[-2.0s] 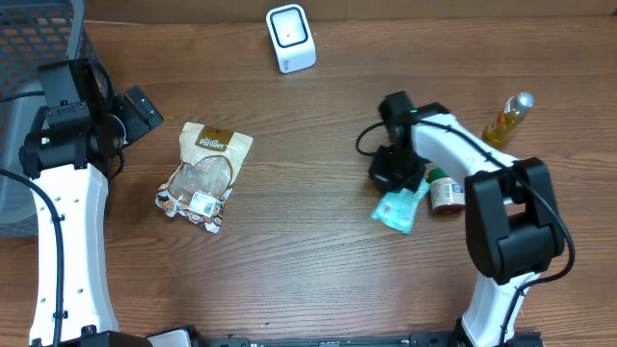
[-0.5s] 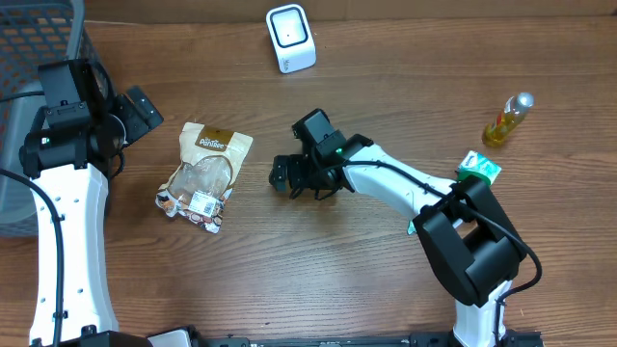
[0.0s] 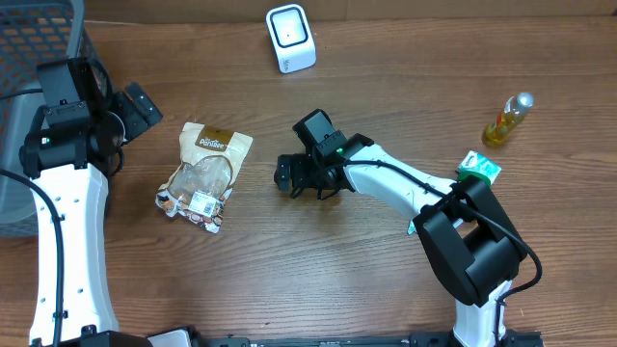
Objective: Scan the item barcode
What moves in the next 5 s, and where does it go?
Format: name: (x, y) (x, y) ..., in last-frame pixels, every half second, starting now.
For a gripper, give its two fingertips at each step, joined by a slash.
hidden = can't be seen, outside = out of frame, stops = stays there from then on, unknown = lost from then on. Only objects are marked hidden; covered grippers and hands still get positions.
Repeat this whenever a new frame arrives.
beige and brown snack pouch: (204, 176) (204, 176) (204, 176) (215, 175) (253, 173) (272, 179) (291, 187) (295, 188) (298, 189) (297, 189) (293, 194)
robot's left gripper: (103, 136)/(147, 105) (132, 157)/(162, 136) (176, 175)/(177, 175) (188, 195)/(188, 194) (237, 189)/(237, 189) (252, 193)/(252, 193) (272, 202)/(273, 202) (273, 202)/(274, 202) (274, 201)/(274, 201) (274, 200)/(275, 201) (273, 176)/(278, 177)
robot's right gripper: (280, 179)/(319, 179) (279, 177)/(319, 178) (280, 178)/(320, 179) (280, 178)/(320, 178) (293, 174)/(332, 178) (305, 164)/(340, 175) (300, 163)/(333, 173) (305, 155)/(339, 165) (313, 150)/(346, 153) (305, 154)/(339, 154) (306, 156)/(340, 157)

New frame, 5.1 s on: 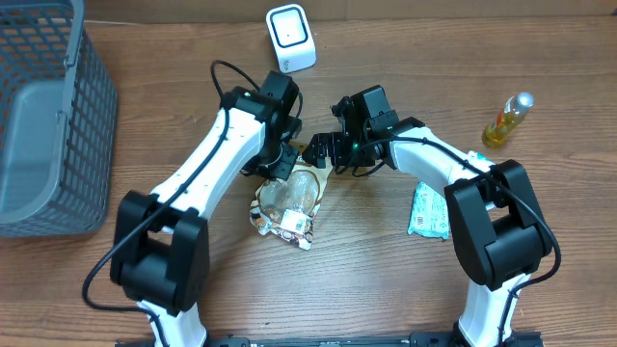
beige and brown snack pouch: (292, 195) (292, 195) (294, 193) (299, 191) (305, 194) (302, 200) (296, 202) (290, 200) (288, 200) stops
robot's left gripper: (273, 175)/(275, 175) (257, 219)/(258, 219) (257, 222)/(258, 222) (256, 208)/(257, 208) (259, 199)/(262, 199) (259, 198)/(262, 198) (259, 196)/(263, 197) (257, 195)/(265, 195) (249, 161)/(261, 161) (157, 117)/(205, 99) (132, 120)/(179, 100)
robot's right gripper: (306, 157)/(340, 157) (306, 155)/(340, 155) (305, 147)/(338, 145) (306, 132)/(336, 126) (308, 148)/(340, 143) (309, 173)/(337, 178) (296, 192)/(316, 194) (297, 189)/(306, 190) (297, 194)/(304, 194) (297, 192)/(302, 191) (299, 190)/(299, 190)

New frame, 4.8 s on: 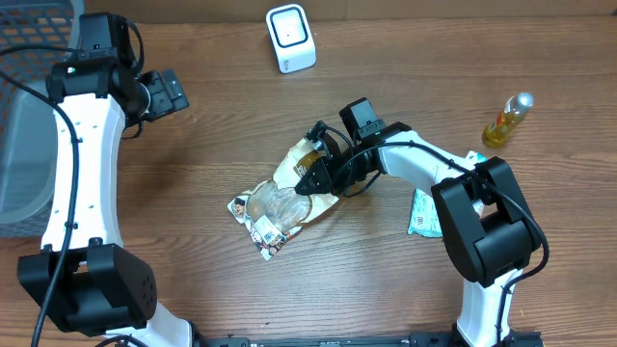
beige and brown snack pouch: (285, 200) (285, 200) (301, 179) (332, 209) (362, 241) (372, 247) (364, 246) (360, 240) (358, 235) stops
robot's right gripper: (299, 190)/(299, 190) (299, 190)/(299, 190) (320, 173)/(320, 173) (317, 172)/(317, 171) (320, 177)/(334, 170) (366, 200)/(410, 207) (376, 223)/(420, 235) (344, 205)/(384, 215) (308, 200)/(345, 205) (338, 221)/(375, 224) (343, 217)/(355, 220)

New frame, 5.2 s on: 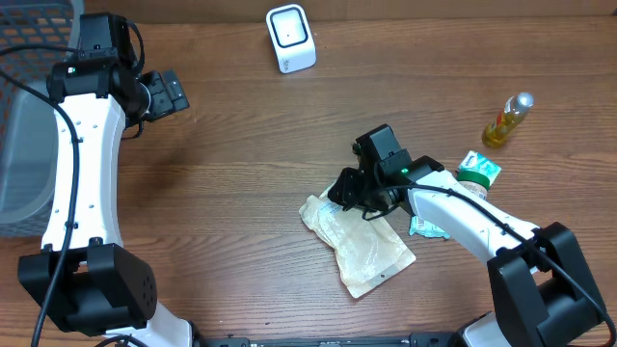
beige and brown snack pouch: (358, 234) (358, 234) (350, 228) (342, 217) (338, 213) (329, 214) (303, 208) (303, 208) (303, 208) (300, 203) (294, 196)
robot's right gripper: (333, 198)/(345, 202) (365, 217)/(365, 217) (345, 240)/(345, 240) (328, 206)/(328, 206) (385, 195)/(387, 195) (389, 240)/(393, 241) (298, 245)/(306, 246) (303, 177)/(309, 178) (356, 165)/(363, 168) (349, 224)/(352, 225) (330, 213)/(332, 213)

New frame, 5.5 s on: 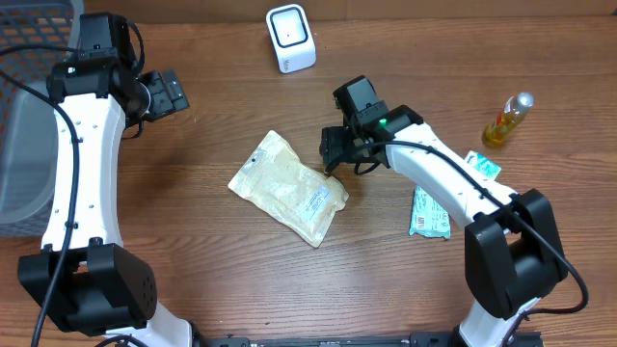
beige and brown snack pouch: (288, 189) (288, 189) (288, 189) (288, 189) (289, 189) (290, 189) (290, 190) (290, 191) (291, 190) (297, 186) (334, 154)
robot's left gripper: (132, 121)/(179, 100) (170, 139)/(214, 119) (246, 154)/(249, 153) (262, 184)/(262, 183) (261, 196)/(261, 196) (262, 198)/(262, 198) (262, 198)/(262, 197) (262, 197)/(263, 197) (255, 197)/(275, 191) (246, 200)/(274, 191) (218, 154)/(253, 138)
robot's right gripper: (324, 151)/(353, 151) (333, 153)/(374, 150) (332, 156)/(369, 149) (333, 157)/(364, 146) (327, 169)/(354, 161) (318, 175)/(338, 170) (300, 190)/(319, 182) (304, 192)/(317, 186) (305, 191)/(314, 187) (310, 190)/(316, 187) (349, 158)/(356, 155)

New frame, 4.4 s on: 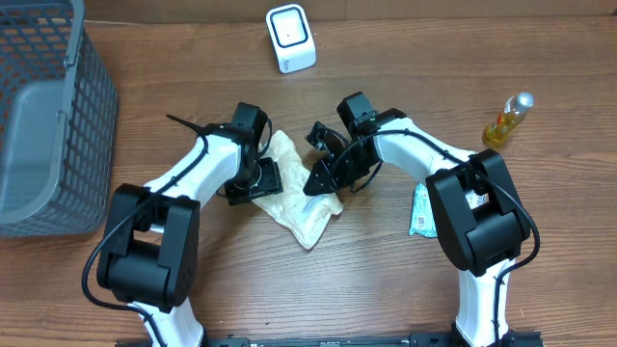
beige and brown snack pouch: (292, 190) (329, 158) (349, 146) (327, 153) (333, 154) (333, 157) (327, 165) (324, 173) (324, 174) stops
robot's left gripper: (249, 199)/(276, 191) (223, 154)/(258, 139) (200, 154)/(235, 136) (195, 159)/(231, 141) (193, 159)/(230, 142) (193, 160)/(230, 143) (193, 161)/(230, 143) (221, 154)/(240, 146) (300, 158)/(300, 158) (323, 199)/(324, 199) (292, 206)/(293, 206)
robot's right gripper: (308, 191)/(314, 189) (341, 161)/(348, 157) (367, 148)/(370, 147) (338, 162)/(341, 160) (356, 161)/(360, 159) (343, 169)/(356, 163) (306, 189)/(329, 176) (322, 164)/(356, 155) (365, 145)/(399, 147) (364, 148)/(401, 152) (352, 144)/(392, 150)

